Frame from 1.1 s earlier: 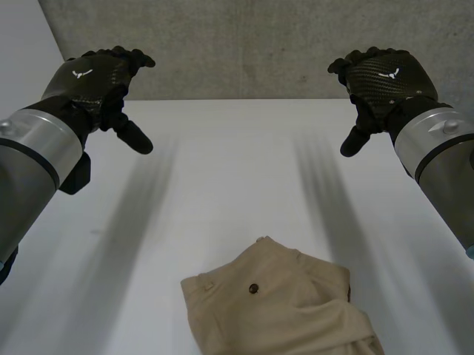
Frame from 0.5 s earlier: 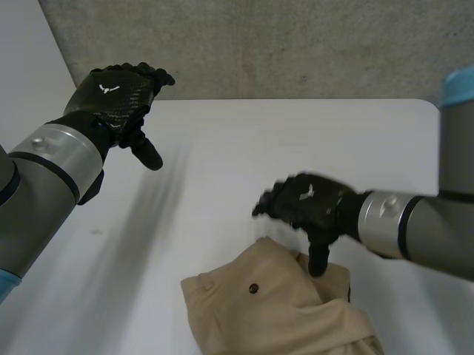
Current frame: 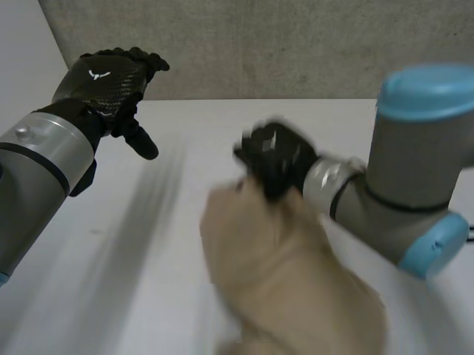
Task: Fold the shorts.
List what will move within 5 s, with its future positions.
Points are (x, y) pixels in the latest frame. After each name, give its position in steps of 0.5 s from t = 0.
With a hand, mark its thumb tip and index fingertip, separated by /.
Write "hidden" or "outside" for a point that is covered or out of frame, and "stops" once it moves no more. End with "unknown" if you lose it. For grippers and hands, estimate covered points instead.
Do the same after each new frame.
tan shorts: (294, 280) (303, 260) (313, 239) (321, 218) (324, 194) (308, 163) (263, 123) (229, 136) (212, 229) (214, 231) (228, 207)
left robot hand: (153, 154)/(167, 68) (151, 151)/(161, 67) (148, 148)/(156, 65) (151, 152)/(158, 73) (178, 186)/(186, 119) (187, 182)/(193, 131) (168, 122)/(168, 94) (158, 128)/(158, 103) (160, 231)/(168, 184) (161, 250)/(170, 208) (158, 230)/(167, 199)
right robot hand: (270, 197)/(250, 180) (282, 190)/(261, 157) (295, 183)/(272, 135) (304, 171)/(281, 115) (301, 139)/(282, 108) (306, 106)/(291, 89) (323, 70)/(312, 53) (332, 93)/(321, 76) (326, 207)/(310, 186) (327, 226)/(307, 198) (325, 213)/(306, 189)

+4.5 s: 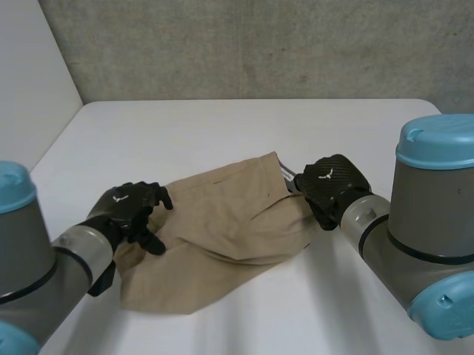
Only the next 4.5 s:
tan shorts: (214, 231) (228, 207) (241, 182) (247, 173) (240, 188) (236, 197) (236, 197) (248, 218) (255, 218) (266, 200)
left robot hand: (161, 250)/(170, 208) (158, 230)/(167, 199) (156, 211)/(164, 190) (153, 216)/(161, 196) (149, 258)/(159, 227) (148, 281)/(158, 249) (150, 274)/(158, 259) (129, 274)/(133, 262) (146, 214)/(151, 204) (187, 156)/(196, 140)
right robot hand: (327, 226)/(307, 198) (325, 213)/(306, 189) (323, 201)/(306, 180) (323, 205)/(307, 184) (326, 232)/(309, 208) (329, 246)/(311, 220) (330, 243)/(313, 217) (376, 278)/(343, 247) (374, 241)/(349, 218) (345, 182)/(334, 163)

